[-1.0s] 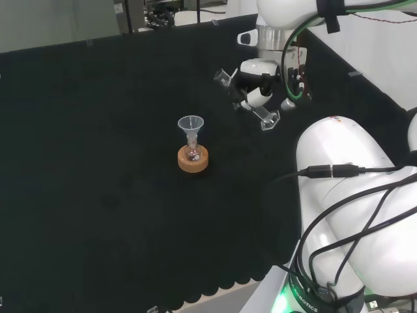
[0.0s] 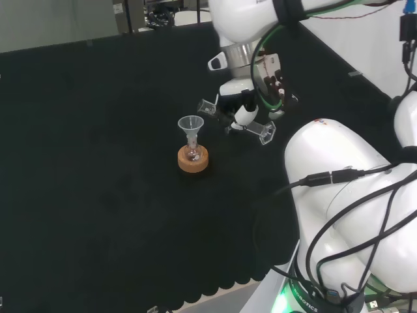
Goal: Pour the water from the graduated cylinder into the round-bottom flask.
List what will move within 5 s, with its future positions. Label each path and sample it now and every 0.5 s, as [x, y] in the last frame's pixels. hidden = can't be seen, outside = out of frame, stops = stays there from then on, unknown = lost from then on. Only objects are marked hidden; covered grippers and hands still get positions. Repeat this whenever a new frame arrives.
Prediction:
clear graduated cylinder: [235, 120] [234, 120] [233, 119] [233, 118] [234, 116] [236, 113] [236, 111] [235, 111] [235, 109] stops
robot's hand: [230, 131] [230, 134] [229, 134] [229, 130] [232, 126] [234, 125] [235, 123] [234, 123] [234, 121] stops

